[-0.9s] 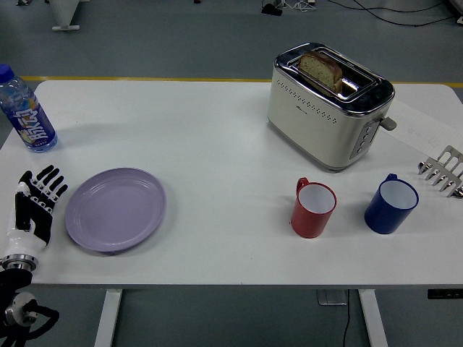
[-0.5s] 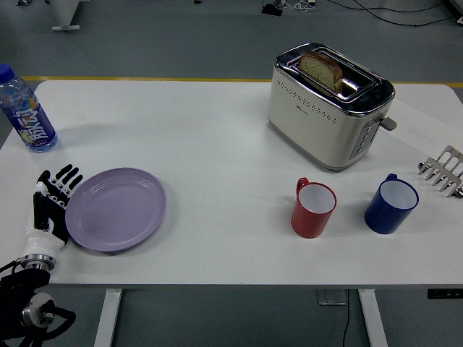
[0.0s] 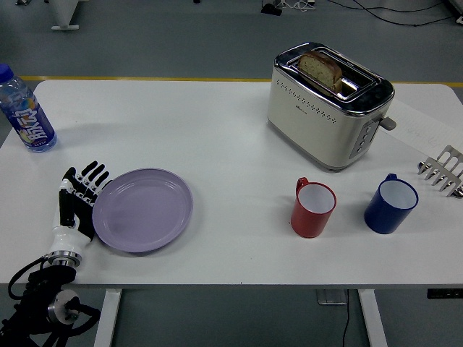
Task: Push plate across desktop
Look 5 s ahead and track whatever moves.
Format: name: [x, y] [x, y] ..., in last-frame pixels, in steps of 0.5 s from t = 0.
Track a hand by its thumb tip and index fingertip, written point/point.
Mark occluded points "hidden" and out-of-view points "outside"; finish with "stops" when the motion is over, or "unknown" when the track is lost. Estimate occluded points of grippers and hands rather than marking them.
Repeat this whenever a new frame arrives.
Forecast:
purple plate: [143, 210] [171, 216] [195, 223] [218, 231] [253, 249] stops
black and white robot hand: [73, 168]/[96, 162] [102, 168]/[126, 163] [126, 168]/[150, 163] [150, 171]/[176, 168] [187, 184]/[213, 184] [171, 170]/[197, 168] [107, 146]/[134, 143] [41, 138]/[69, 136] outside outside outside

